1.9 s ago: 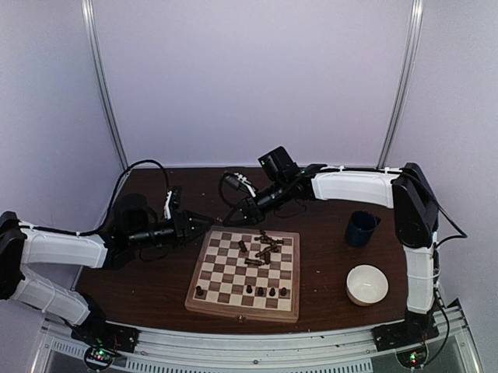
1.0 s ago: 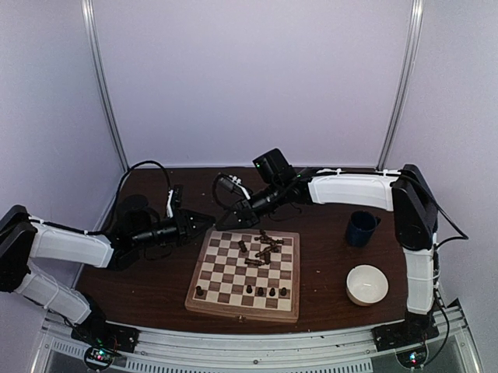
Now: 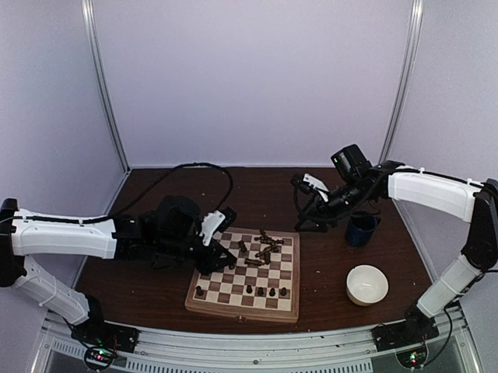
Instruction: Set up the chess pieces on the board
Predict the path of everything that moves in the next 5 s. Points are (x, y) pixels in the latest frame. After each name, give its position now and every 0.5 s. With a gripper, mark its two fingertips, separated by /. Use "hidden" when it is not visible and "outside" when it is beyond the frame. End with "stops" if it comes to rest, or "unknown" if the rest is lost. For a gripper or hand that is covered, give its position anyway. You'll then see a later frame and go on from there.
dark chess pawn: (231, 265) (234, 281) (238, 284) (240, 284) (238, 285) stops
left gripper: (236, 260)/(231, 263) (239, 276)/(233, 281) (243, 278)/(236, 284) (245, 279)/(238, 284) (244, 280)/(237, 285) (243, 282)/(235, 288) (242, 282)/(233, 288) (236, 263)/(227, 270) (221, 224)/(215, 230) (217, 232)/(212, 237) (216, 237)/(212, 242)
right gripper: (295, 227)/(300, 231) (305, 221)/(309, 225) (304, 221)/(308, 225) (304, 222)/(308, 226) (304, 222)/(308, 226) (304, 223)/(308, 227) (304, 223)/(308, 227) (299, 223)/(304, 227) (283, 228)/(287, 233) (267, 247)/(270, 254) (255, 259)/(256, 267)

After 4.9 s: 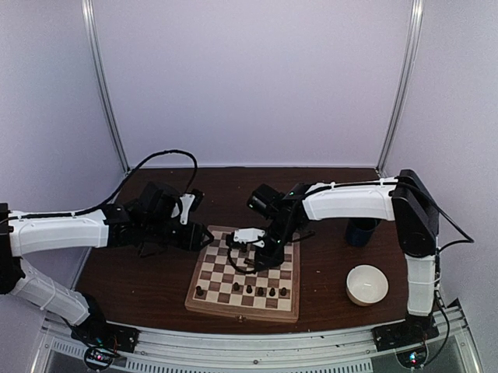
tall dark chess queen: (254, 262) (250, 255) (246, 249) (246, 249) (246, 248) (246, 238) (246, 223) (244, 225) (246, 236) (247, 266) hidden
left gripper: (214, 237)/(210, 242) (225, 239)/(221, 244) (236, 240)/(232, 247) (243, 238)/(239, 245) (244, 238)/(241, 245) (243, 230)/(241, 236) (242, 220)/(240, 223) (236, 216)/(235, 219) (223, 214)/(221, 218) (204, 215)/(202, 219) (198, 221)/(196, 226)
right gripper: (256, 260)/(257, 269) (253, 254)/(254, 261) (250, 248)/(252, 253) (249, 248)/(251, 253) (248, 247)/(251, 253) (249, 237)/(251, 241) (250, 221)/(252, 225) (249, 224)/(251, 228) (253, 234)/(255, 238) (252, 262)/(255, 267) (241, 289)/(246, 294)

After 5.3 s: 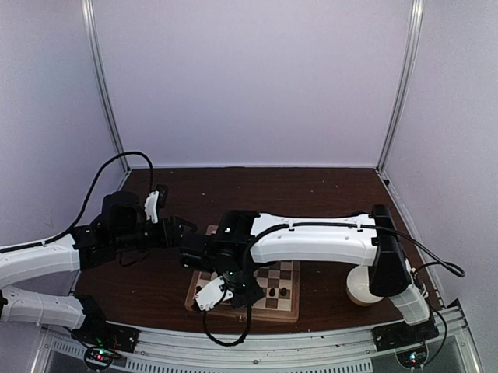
left gripper: (197, 226)/(195, 231) (199, 228)/(197, 233) (200, 229)/(198, 234) (201, 230)/(199, 234) (202, 231)/(200, 235) (201, 232)/(199, 237) (199, 233)/(197, 238) (212, 233)/(209, 238) (222, 235)/(220, 239) (223, 236)/(221, 240) (227, 236)/(225, 240)
right gripper: (234, 302)/(239, 307) (234, 301)/(239, 305) (233, 301)/(239, 305) (232, 301)/(239, 305) (231, 301)/(240, 306) (231, 297)/(241, 301) (233, 287)/(243, 292) (264, 250)/(271, 255) (274, 242)/(280, 248) (263, 248)/(268, 255) (260, 249)/(264, 254)

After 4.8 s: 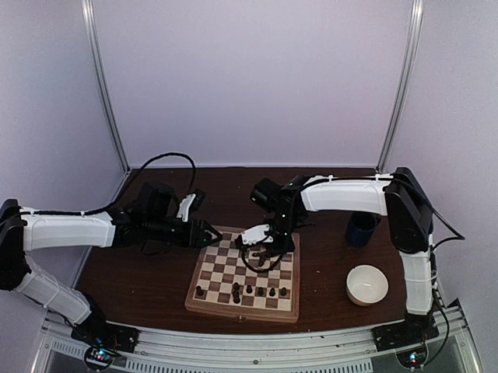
dark chess bishop: (259, 254) (254, 246) (251, 244) (250, 244) (249, 242) (237, 246) (233, 231) (236, 202) (240, 203) (234, 205) (218, 226)
stout dark chess piece: (262, 260) hidden hidden hidden hidden hidden hidden hidden hidden (221, 240) (214, 242)
left gripper: (223, 236)/(221, 240) (233, 235)/(230, 239) (242, 236)/(237, 244) (247, 237)/(243, 243) (245, 236)/(243, 241) (237, 236)/(234, 240) (234, 224)/(232, 228) (236, 200)/(235, 204) (237, 201)/(236, 204) (231, 203)/(230, 207) (219, 221)/(216, 225)
right gripper: (261, 251)/(266, 257) (258, 245)/(261, 250) (256, 243)/(259, 248) (254, 243)/(258, 248) (257, 243)/(261, 250) (261, 249)/(263, 255) (253, 245)/(256, 250) (242, 226)/(246, 231) (241, 216)/(244, 220) (253, 223)/(258, 228) (261, 225)/(266, 230)

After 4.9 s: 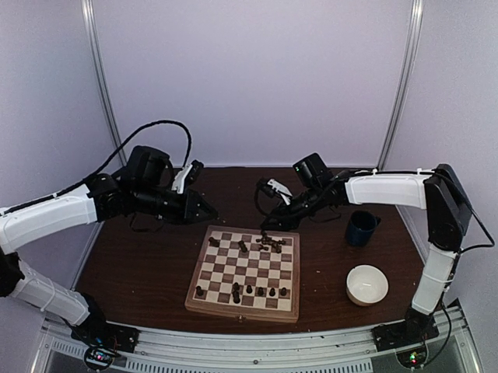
dark chess bishop: (219, 218) (216, 284) (221, 288) (224, 291) stops
left gripper: (219, 213)/(216, 217) (219, 279)/(214, 282) (225, 282)/(219, 286) (228, 285)/(221, 290) (229, 287)/(221, 292) (229, 289)/(221, 294) (227, 276)/(216, 282) (215, 245)/(208, 250) (211, 234)/(206, 238) (214, 234)/(208, 238) (208, 239)/(201, 243)
right gripper: (261, 225)/(265, 230) (265, 225)/(269, 229) (267, 223)/(270, 228) (269, 222)/(273, 226) (270, 221)/(273, 226) (270, 221)/(274, 226) (270, 221)/(274, 226) (269, 223)/(272, 227) (240, 238)/(245, 243) (226, 248)/(233, 253) (212, 246)/(219, 250)

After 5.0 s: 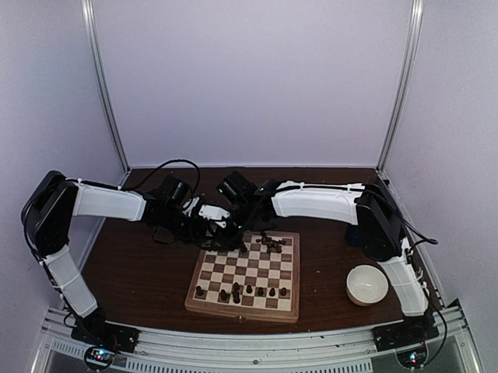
stout dark chess piece: hidden hidden hidden hidden hidden (238, 239) (239, 244) (240, 245) (245, 233) (252, 212) (248, 206)
left gripper: (208, 239)/(201, 243) (191, 242)/(185, 246) (187, 245)/(180, 249) (198, 236)/(193, 241) (202, 232)/(199, 237) (224, 243)/(227, 252) (234, 243)/(235, 250) (238, 243)/(238, 248) (243, 231)/(242, 236) (247, 212)/(246, 216) (245, 206)/(244, 210)
right gripper: (211, 246)/(218, 250) (202, 249)/(209, 254) (202, 246)/(209, 252) (211, 246)/(216, 250) (228, 246)/(233, 250) (241, 239)/(243, 243) (242, 243)/(244, 248) (243, 244)/(245, 249) (248, 228)/(250, 233) (255, 201)/(257, 206) (249, 203)/(252, 206)

